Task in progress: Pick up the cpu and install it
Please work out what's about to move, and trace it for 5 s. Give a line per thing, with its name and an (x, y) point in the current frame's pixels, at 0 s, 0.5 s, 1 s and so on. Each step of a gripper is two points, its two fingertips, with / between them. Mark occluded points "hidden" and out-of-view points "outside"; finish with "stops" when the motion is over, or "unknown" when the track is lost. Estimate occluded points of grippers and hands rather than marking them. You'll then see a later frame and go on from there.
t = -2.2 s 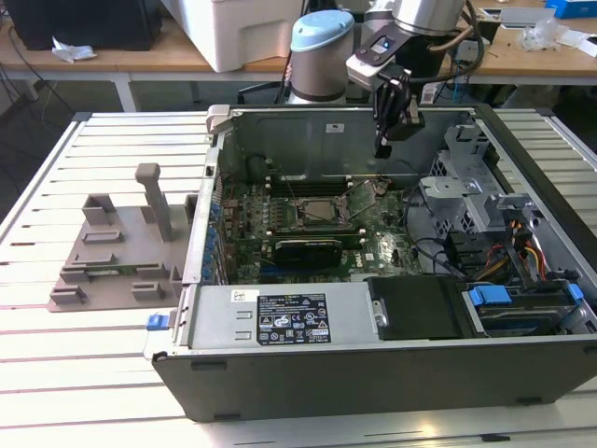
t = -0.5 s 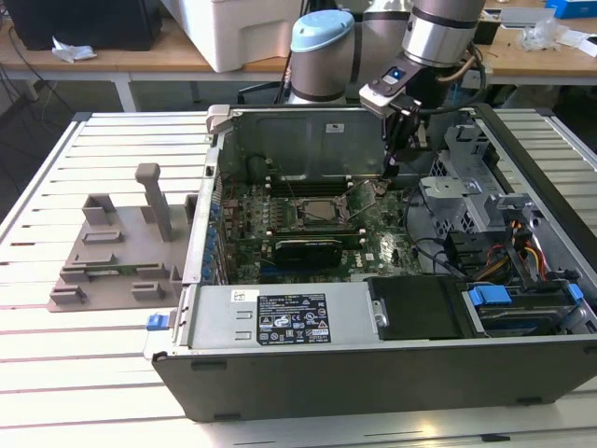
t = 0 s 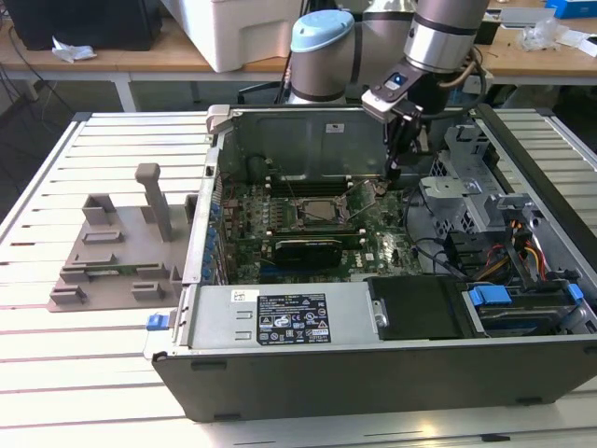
metal CPU socket cover: (359, 200) (359, 200) (359, 200) (359, 200) (359, 200) (358, 198) (356, 197) (354, 196) (351, 196) stops
gripper: (389, 178)/(389, 177) (391, 181)/(391, 181) (390, 186)/(390, 186) (384, 190)/(384, 190) (382, 191)/(381, 190) (379, 191)/(379, 190) (375, 191)/(375, 190) (372, 191)/(372, 191) (369, 191)/(369, 191) stops

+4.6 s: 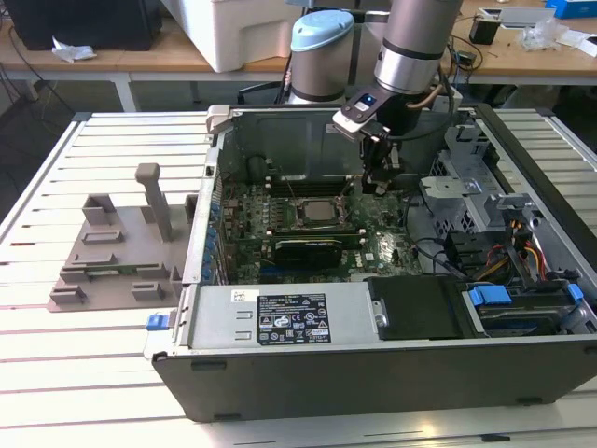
metal CPU socket cover: (349, 195) (348, 195) (347, 195) (346, 195) (344, 194) (342, 194) (341, 194) (333, 200) (320, 210) stops
gripper: (366, 191)/(366, 191) (365, 191)/(365, 191) (363, 191)/(363, 191) (361, 191)/(361, 191) (358, 191)/(358, 191) (356, 191)/(356, 191) (353, 191)/(353, 191) (350, 191)/(350, 191) (345, 191)/(345, 191) (342, 191)/(342, 191) (336, 192)/(336, 191)

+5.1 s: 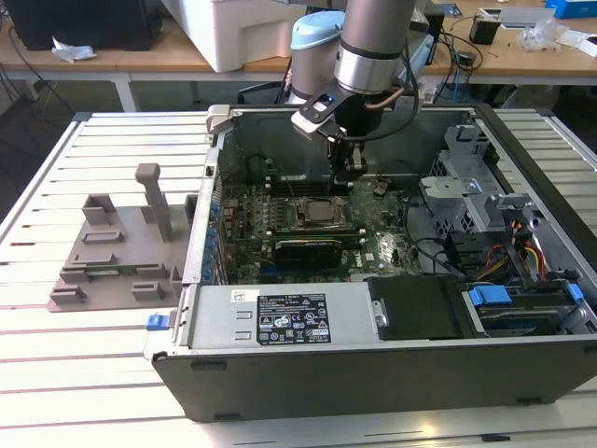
gripper: (335, 192)/(335, 191) (329, 192)/(329, 192) (326, 192)/(326, 192) (324, 192)/(324, 192) (320, 192)/(320, 192) (316, 192)/(316, 192) (314, 192)/(314, 192) (311, 192)/(311, 192) (307, 193)/(307, 192) (304, 193)/(304, 192) (302, 193)/(302, 193)

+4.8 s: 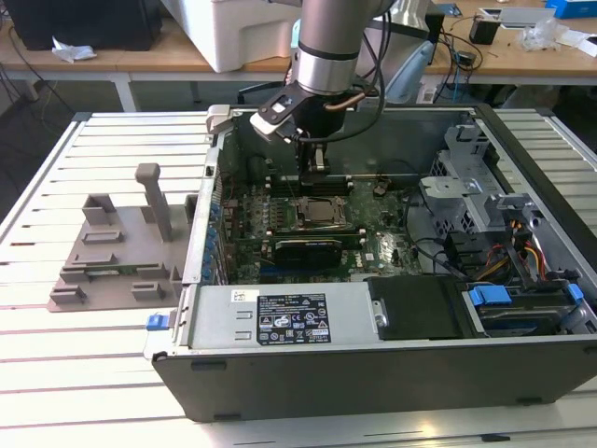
gripper: (303, 193)/(303, 192) (301, 193)/(301, 193) (298, 193)/(298, 193) (296, 195)/(295, 195) (297, 200)/(297, 200) (299, 207)/(299, 207) (299, 210)/(299, 210) (303, 210)/(302, 210) (305, 208)/(305, 208) (310, 207)/(310, 207) (310, 205)/(310, 205)

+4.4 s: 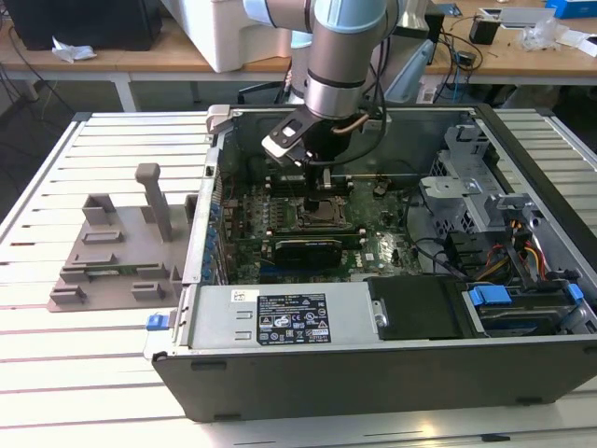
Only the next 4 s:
gripper: (310, 208)/(310, 207) (310, 206)/(310, 205) (311, 201)/(311, 201) (311, 198)/(311, 198) (311, 195)/(311, 195) (311, 193)/(311, 193) (312, 189)/(311, 189) (312, 184)/(312, 184) (312, 180)/(312, 180)

